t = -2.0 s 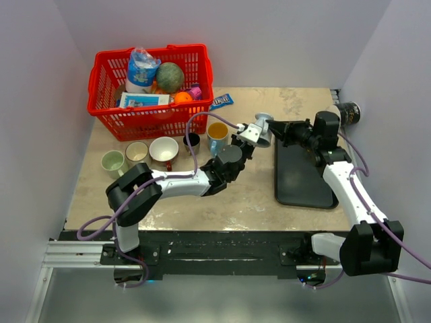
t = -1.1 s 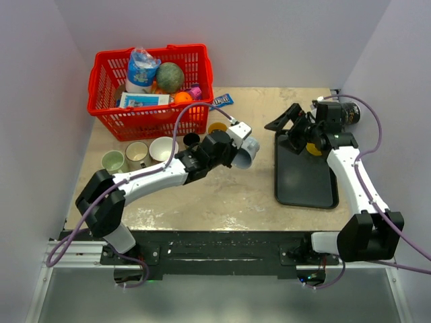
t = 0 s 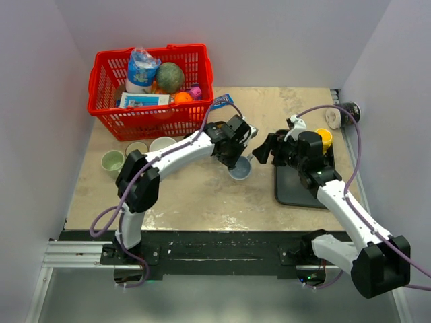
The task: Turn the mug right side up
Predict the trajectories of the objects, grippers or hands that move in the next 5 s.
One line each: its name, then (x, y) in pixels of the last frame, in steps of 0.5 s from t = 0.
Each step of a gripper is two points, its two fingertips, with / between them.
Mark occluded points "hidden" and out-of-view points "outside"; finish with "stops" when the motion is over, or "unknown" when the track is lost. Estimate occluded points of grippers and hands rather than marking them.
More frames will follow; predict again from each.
pale blue-grey footed mug: (240, 168) (240, 166) (240, 165) (239, 165) (239, 165) (238, 160) (236, 151) (234, 142) stops
robot's left gripper: (231, 166)/(233, 167) (229, 167)/(231, 168) (226, 159)/(237, 164) (206, 124)/(222, 128) (183, 128)/(200, 129) (178, 125)/(195, 126) (176, 126)/(193, 126) (175, 124)/(193, 124) (174, 124)/(195, 124) (172, 120)/(196, 122) (173, 119)/(196, 121)
robot's right gripper: (253, 151)/(270, 151) (256, 159)/(275, 162) (257, 163)/(275, 166) (242, 151)/(258, 149) (242, 156)/(253, 154) (245, 157)/(246, 156) (243, 142)/(244, 143) (240, 137)/(256, 141) (253, 118)/(274, 127) (309, 126)/(333, 134) (321, 143)/(345, 146)

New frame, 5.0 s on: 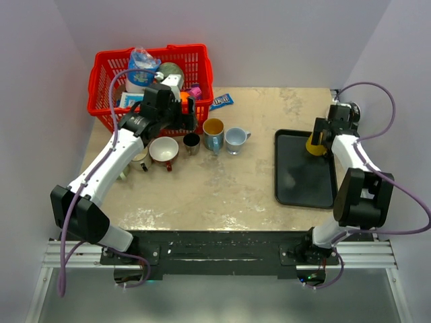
yellow mug with black handle: (319, 142) (318, 142) (316, 142) (315, 141) (314, 140) (313, 140) (311, 138) (308, 125) (293, 102) (266, 80) (255, 73)
robot's left gripper: (173, 119)/(196, 121) (173, 118)/(197, 121) (173, 119)/(197, 121) (173, 119)/(197, 121) (173, 119)/(197, 121) (173, 119)/(197, 122) (174, 119)/(197, 122) (177, 121)/(199, 124) (202, 122)/(218, 125) (233, 108)/(239, 113) (243, 102)/(247, 104)
robot's right gripper: (321, 143)/(345, 146) (312, 151)/(333, 151) (311, 146)/(328, 145) (315, 148)/(325, 147) (316, 149)/(323, 148) (315, 149)/(321, 149) (316, 149)/(318, 149) (309, 138)/(311, 139) (282, 117)/(283, 118) (261, 98)/(261, 98) (252, 92)/(252, 93)

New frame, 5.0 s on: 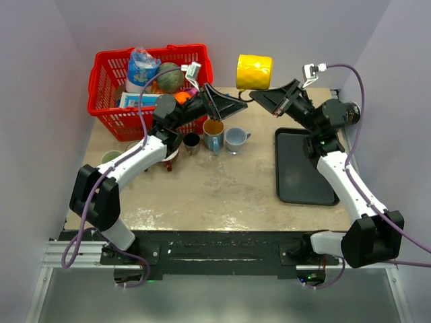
yellow mug with black handle: (254, 73) (250, 76) (248, 77) (246, 79) (244, 88) (246, 96) (251, 118) (256, 144) (256, 151) (257, 149) (259, 149)
robot's left gripper: (243, 102)/(247, 104) (244, 100)/(245, 101) (241, 98)/(242, 98) (242, 100)/(243, 100) (238, 107)/(239, 107) (236, 111)/(238, 111) (249, 140)/(252, 141) (246, 154)/(249, 156) (246, 159)/(248, 160) (243, 153)/(254, 160) (237, 144)/(257, 155)
robot's right gripper: (251, 93)/(251, 93) (247, 96)/(247, 97) (245, 99)/(245, 100) (243, 100)/(243, 100) (240, 109)/(245, 111) (252, 109)/(265, 114) (299, 124)/(316, 137) (312, 133)/(328, 148) (311, 137)/(326, 151) (308, 139)/(324, 153) (301, 136)/(317, 149)

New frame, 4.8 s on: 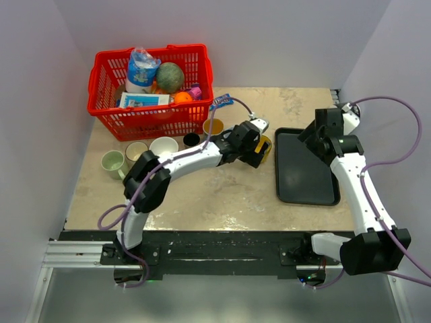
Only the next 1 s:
robot's left gripper: (240, 148)/(259, 160) (217, 122)/(242, 133) (177, 94)/(209, 102)
robot's right gripper: (306, 139)/(322, 153) (296, 119)/(313, 132) (304, 86)/(324, 99)

